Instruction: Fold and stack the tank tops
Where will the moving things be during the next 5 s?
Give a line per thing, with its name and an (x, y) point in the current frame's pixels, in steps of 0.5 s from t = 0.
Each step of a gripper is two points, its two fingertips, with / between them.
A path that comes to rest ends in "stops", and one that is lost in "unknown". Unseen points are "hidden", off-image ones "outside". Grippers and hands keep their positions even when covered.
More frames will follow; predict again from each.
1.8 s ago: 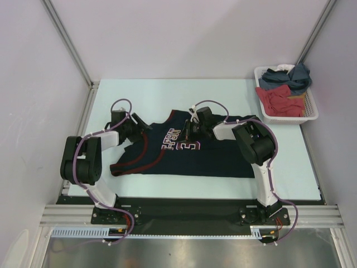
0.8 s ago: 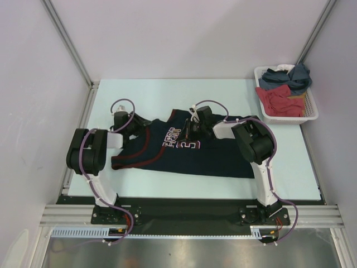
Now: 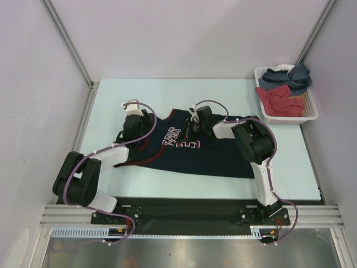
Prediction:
robot's left gripper: (145, 119)/(152, 117) (130, 118)/(142, 113) (135, 125)/(141, 120) (141, 125)/(141, 125) (113, 119)/(127, 110) (118, 123)/(128, 116) (124, 131)/(132, 123) (131, 126)/(131, 126) (123, 115)/(123, 115) (111, 116)/(124, 110) (153, 101)/(167, 99)
robot's right gripper: (178, 141)/(178, 141) (178, 141)/(178, 141) (178, 141)/(178, 141) (178, 140)/(178, 140) (178, 140)/(178, 140) (178, 140)/(178, 140) (179, 140)/(179, 140) (179, 140)/(179, 140) (179, 140)/(179, 140) (181, 139)/(181, 139) (198, 125)/(204, 126)

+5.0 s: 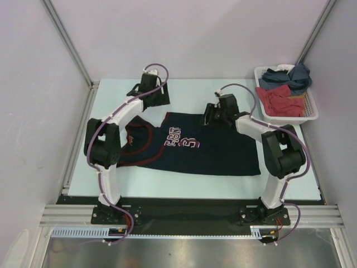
navy tank top with red trim: (190, 145) (190, 145) (190, 145) (188, 143) (188, 143) (188, 140) (186, 139) (185, 142) (184, 143) stops
robot's left gripper: (155, 103)/(168, 101) (167, 113)/(174, 112) (171, 115)/(172, 114) (163, 116)/(163, 116) (163, 116)/(163, 116) (163, 109)/(163, 109) (163, 113)/(163, 113) (162, 113)/(162, 113) (160, 128)/(160, 128) (160, 136)/(160, 136) (157, 141)/(160, 141)
robot's right gripper: (200, 123)/(207, 124) (239, 116)/(246, 118) (244, 109)/(252, 112) (242, 108)/(250, 111) (241, 108)/(244, 109) (245, 104)/(245, 104) (251, 102)/(251, 102) (251, 111)/(251, 111) (253, 121)/(253, 121) (255, 129)/(255, 129) (255, 133)/(255, 133)

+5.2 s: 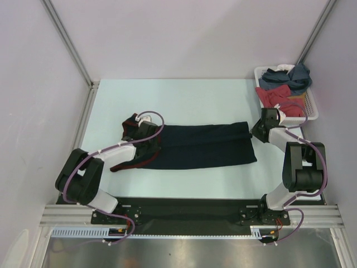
robot's left gripper: (154, 147)/(159, 146) (146, 145)/(159, 141) (158, 135)/(165, 133) (167, 149)/(168, 148) (158, 142)/(162, 140) (119, 136)/(129, 126) (119, 125)/(127, 116) (127, 114)/(137, 107) (136, 112)/(145, 110) (134, 116)/(135, 116) (125, 121)/(125, 121)
robot's right gripper: (254, 133)/(259, 136) (259, 131)/(263, 134) (248, 131)/(248, 131) (252, 139)/(252, 139) (253, 133)/(260, 139) (246, 130)/(252, 134) (255, 135)/(255, 135) (259, 139)/(259, 139) stops

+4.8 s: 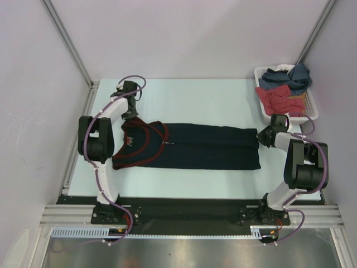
navy tank top with red trim: (186, 146) (186, 147) (186, 147) (186, 147) (186, 146) (186, 146) (186, 146) (186, 146) (187, 145) (191, 140) (191, 132)
robot's left gripper: (128, 119)/(128, 119) (121, 128)/(124, 126) (107, 134)/(117, 127) (104, 133)/(118, 122) (104, 136)/(117, 125) (116, 128)/(129, 117) (114, 140)/(126, 126) (135, 166)/(144, 153) (135, 171)/(141, 159) (136, 140)/(136, 140) (147, 103)/(147, 103)
robot's right gripper: (259, 139)/(259, 139) (258, 138)/(258, 138) (258, 138)/(258, 138) (258, 138)/(258, 138) (257, 139)/(257, 139) (257, 139)/(257, 139) (257, 139)/(257, 139) (257, 139)/(257, 139) (258, 140)/(258, 140) (260, 145)/(260, 145) (243, 157)/(243, 157)

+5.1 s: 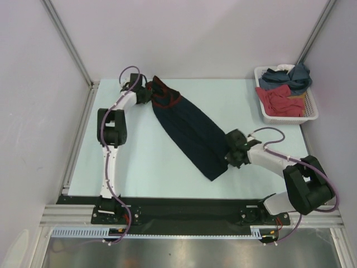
navy tank top with red trim: (191, 130) (187, 135) (187, 135) (187, 135) (187, 135) (188, 136) (188, 137) (186, 138) (185, 134) (182, 124) (181, 120)
robot's left gripper: (152, 99)/(152, 99) (168, 96)/(175, 86) (140, 100)/(152, 90) (152, 152)/(168, 149) (155, 175)/(170, 173) (167, 189)/(181, 187) (174, 188)/(176, 187) (176, 197)/(176, 197) (168, 181)/(168, 181) (164, 151)/(164, 151) (158, 134)/(158, 134)
robot's right gripper: (229, 163)/(229, 163) (201, 185)/(206, 188) (215, 176)/(221, 178) (214, 173)/(221, 175) (213, 182)/(216, 183) (223, 183)/(223, 183) (223, 185)/(223, 185) (223, 181)/(223, 181) (217, 165)/(217, 165) (207, 136)/(207, 136) (203, 120)/(203, 120)

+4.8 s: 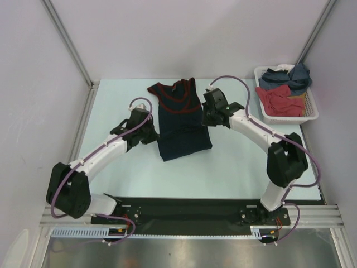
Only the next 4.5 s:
robot's left gripper: (158, 137)/(158, 137) (160, 128)/(160, 128) (160, 126)/(160, 126) (150, 129)/(165, 121) (156, 132)/(166, 128) (157, 128)/(167, 124) (156, 127)/(166, 124) (157, 126)/(161, 125) (159, 124)/(159, 124) (160, 120)/(160, 120)
robot's right gripper: (204, 124)/(204, 124) (205, 116)/(205, 116) (203, 111)/(203, 111) (206, 120)/(215, 122) (202, 120)/(208, 120) (197, 114)/(203, 115) (197, 115)/(201, 115) (199, 116)/(200, 116) (201, 115)/(201, 115) (203, 109)/(203, 109)

